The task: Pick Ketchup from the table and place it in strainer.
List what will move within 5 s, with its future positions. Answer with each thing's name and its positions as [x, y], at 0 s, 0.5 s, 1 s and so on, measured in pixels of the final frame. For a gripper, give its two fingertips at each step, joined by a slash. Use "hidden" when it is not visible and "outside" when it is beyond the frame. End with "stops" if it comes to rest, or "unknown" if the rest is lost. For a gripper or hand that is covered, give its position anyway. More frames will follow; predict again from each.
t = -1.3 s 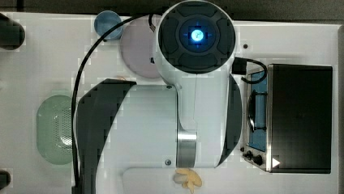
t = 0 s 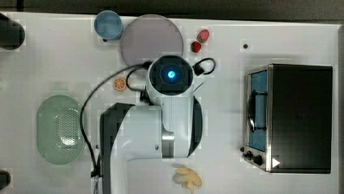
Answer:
red ketchup bottle: hidden hidden hidden [160, 108] hidden hidden hidden [76, 116] [58, 127] [60, 127] [63, 128]
gripper: [182, 105]/[153, 102] [178, 103]/[153, 107] [174, 105]/[151, 110] [172, 108]/[150, 112] [169, 109]/[154, 112] [170, 106]/[152, 111] [136, 82]/[113, 88] [78, 116]/[58, 119] [57, 132]/[37, 132] [66, 128]/[41, 128] [77, 115]/[51, 109]

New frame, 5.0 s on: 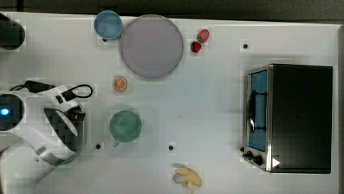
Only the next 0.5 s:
gripper: [77, 114]/[51, 108] [104, 95]/[73, 78]

